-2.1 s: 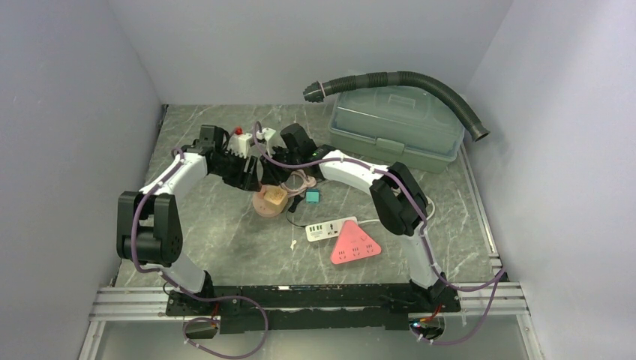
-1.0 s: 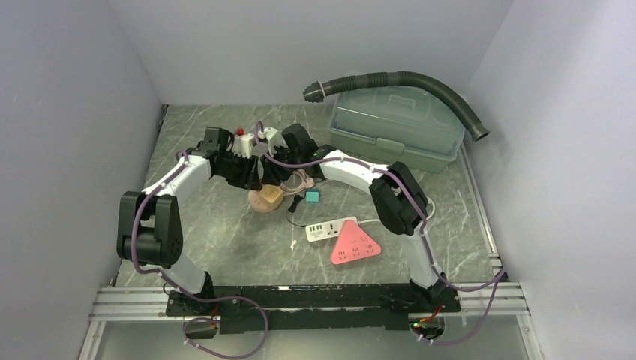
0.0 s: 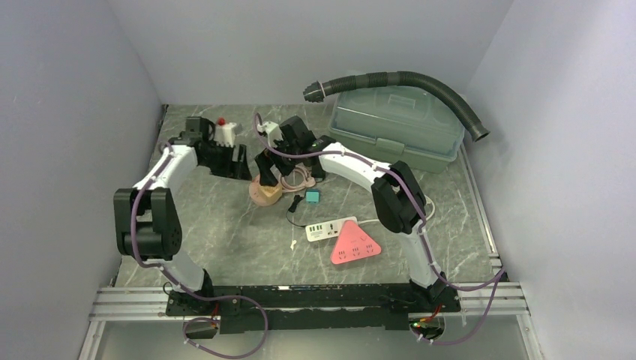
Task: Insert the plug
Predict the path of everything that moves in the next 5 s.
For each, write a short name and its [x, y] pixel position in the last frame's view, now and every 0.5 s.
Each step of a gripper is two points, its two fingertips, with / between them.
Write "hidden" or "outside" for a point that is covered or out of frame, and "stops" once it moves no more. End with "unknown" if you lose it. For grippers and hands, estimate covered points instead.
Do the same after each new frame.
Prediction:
round pink socket with tan cube adapter: [265, 191] [265, 192] [265, 192] [266, 195] [279, 235] stops
teal plug: [312, 197] [312, 197] [312, 197] [313, 198] [327, 216] [326, 217] [326, 218] hidden hidden hidden hidden
coiled pink cable: [296, 179] [295, 180] [295, 180] [295, 183] [296, 206] hidden hidden hidden hidden [297, 208] [297, 208]
robot's left gripper: [234, 175]/[251, 178] [212, 171]/[228, 169] [207, 171]/[223, 169] [207, 174]/[223, 172] [208, 176]/[224, 175] [208, 180]/[224, 179] [199, 176]/[221, 176] [194, 177]/[216, 175] [190, 178]/[212, 175] stops
robot's right gripper: [261, 183]/[276, 167] [249, 184]/[267, 165] [263, 199]/[279, 179] [269, 204]/[277, 189] [289, 243]/[291, 225] [293, 251]/[296, 225] [275, 216]/[287, 187] [271, 243]/[275, 211] [268, 245]/[270, 216] [271, 247]/[272, 225] [266, 237]/[266, 222]

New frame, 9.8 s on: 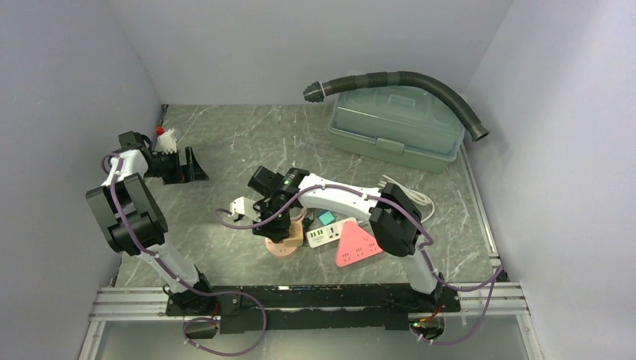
robot's left gripper: [190, 180]/[208, 177] [190, 180]/[208, 177] [190, 180]/[208, 177] [190, 179]/[208, 177] [190, 179]/[208, 177] [190, 179]/[208, 177] [189, 180]/[207, 178] [189, 180]/[207, 177] [187, 178]/[205, 175] [179, 175]/[198, 171] [176, 175]/[195, 171]
robot's right gripper: [276, 242]/[274, 230] [275, 243]/[275, 230] [274, 243]/[274, 230] [273, 244]/[273, 231] [276, 244]/[276, 231] [275, 244]/[275, 231] [274, 244]/[274, 231] [272, 246]/[273, 233] [274, 247]/[274, 234] [272, 247]/[273, 231] [255, 226]/[260, 201]

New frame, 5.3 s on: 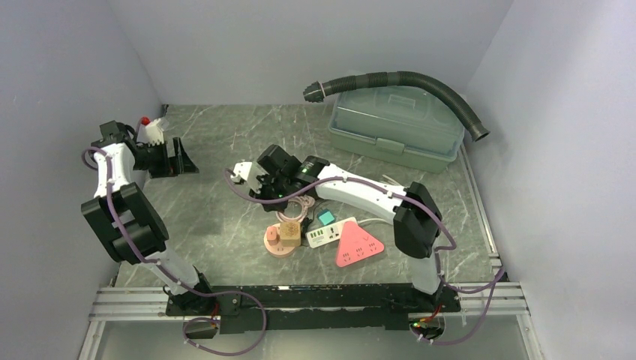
round pink socket with tan cube adapter: [281, 239] [281, 239] [281, 239] [281, 239] [281, 239] [263, 238] [238, 236] [233, 236] stops
teal plug: [326, 218] [326, 218] [326, 218] [326, 218] [326, 218] [326, 218] [326, 218] [326, 218] [326, 218] [317, 213] [295, 202]
coiled pink cable: [295, 209] [295, 209] [295, 209] [295, 209] hidden hidden hidden hidden [249, 203] stops
robot's right gripper: [266, 211]/[266, 210] [271, 230]/[271, 230] [272, 233]/[272, 233] [254, 226]/[261, 199] [295, 247]/[300, 219] [284, 237]/[287, 220] [247, 236]/[249, 219] [259, 219]/[270, 192] [323, 213]/[342, 203] [319, 219]/[329, 214] [292, 208]/[302, 203]

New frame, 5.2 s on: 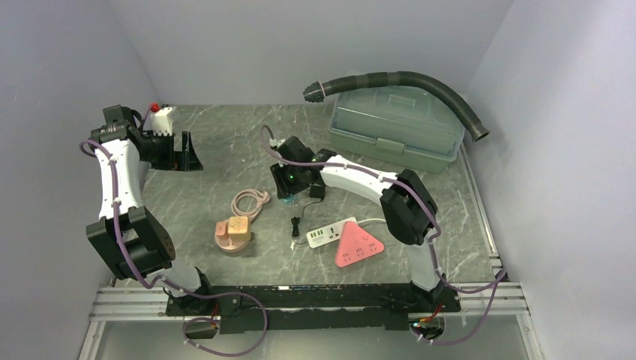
teal plug: [287, 198] [294, 206] [280, 204] [255, 189] [246, 196] [242, 194] [243, 185] [244, 178] [248, 180] [248, 179] [264, 192]
robot's left gripper: [180, 165]/[203, 166] [188, 170]/[210, 172] [210, 172]/[226, 185] [234, 164]/[237, 200] [244, 176]/[242, 208] [243, 188]/[243, 195] [241, 176]/[242, 186] [246, 176]/[249, 184] [253, 181]/[255, 188] [254, 182]/[255, 190] [252, 180]/[256, 210]
robot's right gripper: [281, 196]/[291, 191] [288, 204]/[297, 200] [274, 202]/[280, 197] [253, 188]/[254, 184] [240, 193]/[240, 191] [234, 193]/[233, 191] [246, 187]/[249, 184] [267, 188]/[273, 164] [256, 186]/[260, 166] [248, 188]/[249, 177] [255, 179]/[256, 173]

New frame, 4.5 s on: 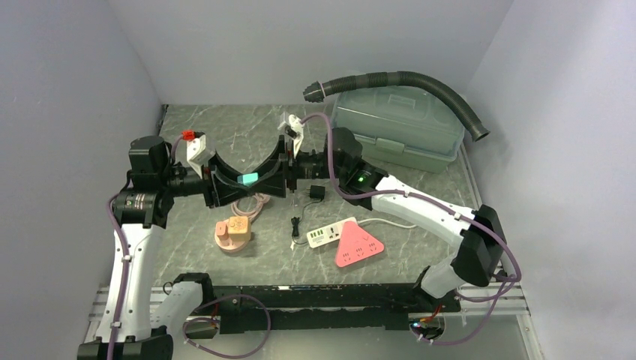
teal plug: [248, 179] [265, 192] [281, 205] [282, 209] [281, 212] [277, 216] [271, 220] [267, 225] [264, 231] stops
robot's left gripper: [254, 182]/[255, 190] [252, 180]/[256, 210] [241, 203]/[245, 234] [238, 215]/[237, 241] [244, 219]/[240, 241] [240, 226]/[235, 243] [239, 217]/[233, 232] [240, 215]/[233, 232] stops
robot's right gripper: [248, 188]/[249, 177] [256, 179]/[257, 173] [283, 206]/[285, 201] [282, 213]/[284, 207] [280, 214]/[282, 208] [278, 219]/[281, 213] [270, 224]/[273, 218] [266, 231]/[268, 224] [264, 235]/[266, 229] [265, 239]/[268, 230] [265, 247]/[270, 230]

